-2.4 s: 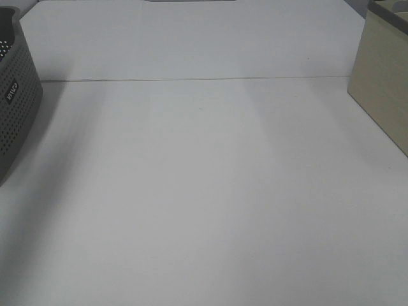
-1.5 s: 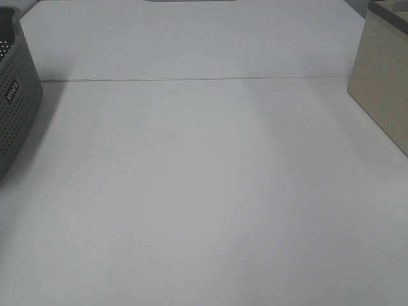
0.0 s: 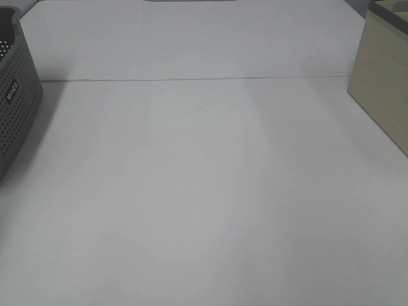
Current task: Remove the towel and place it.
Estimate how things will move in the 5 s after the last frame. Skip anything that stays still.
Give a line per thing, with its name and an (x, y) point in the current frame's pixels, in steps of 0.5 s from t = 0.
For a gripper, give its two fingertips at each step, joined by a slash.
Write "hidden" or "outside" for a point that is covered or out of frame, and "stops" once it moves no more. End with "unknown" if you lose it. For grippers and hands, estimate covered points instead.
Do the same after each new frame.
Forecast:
blue towel: hidden hidden hidden (6, 48) (52, 34) (76, 42) (99, 49) (121, 56) (124, 57) (127, 57) (140, 64)
right gripper: outside outside outside outside outside outside outside (200, 105)/(205, 87) (194, 98)/(197, 86) (188, 90)/(190, 86) (200, 98)/(201, 95)

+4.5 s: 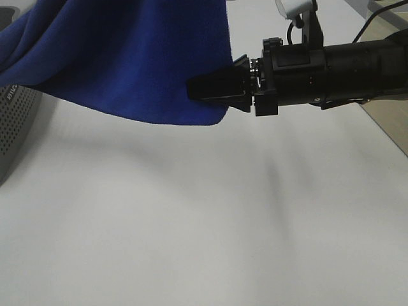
blue towel: (127, 57) (142, 62) (168, 45) (232, 76) (257, 92) (212, 71) (226, 62) (206, 56) (207, 47) stops
right gripper: (187, 90)/(189, 86) (204, 95)/(205, 92) (254, 52)/(255, 49) outside outside outside outside outside outside outside outside

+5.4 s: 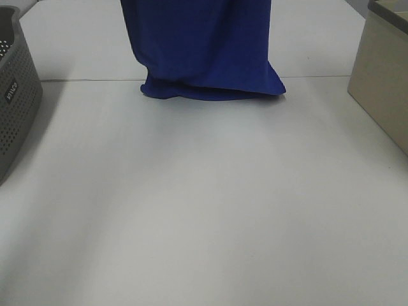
blue towel: (204, 48) (206, 57) (208, 66) (212, 80) (215, 131) (218, 183) (223, 216) (228, 220) stops

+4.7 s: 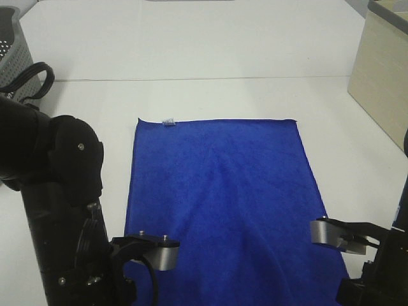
left gripper: outside outside outside outside outside outside (156, 253)/(120, 232) (125, 167)/(89, 162) (107, 123)/(74, 128) (120, 116)/(91, 123) (133, 128)/(106, 135)
right gripper: outside outside outside outside outside outside (330, 198)/(375, 206) (340, 125)/(378, 139) (325, 85)/(356, 99) (311, 94)/(338, 104) (302, 120)/(328, 128)

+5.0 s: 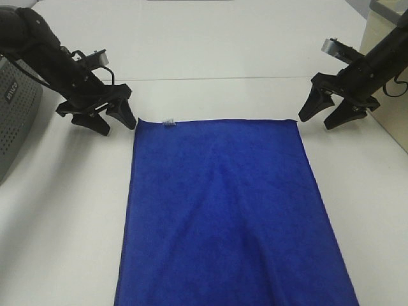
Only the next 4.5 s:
blue towel: (229, 221) (229, 221) (229, 221) (229, 221) (229, 221) (228, 220) (220, 213) (215, 206) (215, 203) (214, 200)
left gripper: (133, 128)/(106, 135) (135, 130)/(108, 136) (136, 130)/(110, 136) (161, 133)/(136, 138) (163, 137)/(149, 140) (154, 138)/(152, 138) (144, 122)/(141, 123) (146, 104)/(143, 105) (150, 95)/(148, 97) (155, 86)/(152, 88)
right gripper: (302, 120)/(328, 128) (299, 126)/(324, 134) (295, 127)/(319, 133) (279, 129)/(302, 132) (281, 131)/(286, 132) (284, 132)/(287, 132) (284, 116)/(287, 117) (283, 92)/(285, 93) (279, 84)/(281, 86) (275, 77)/(277, 79)

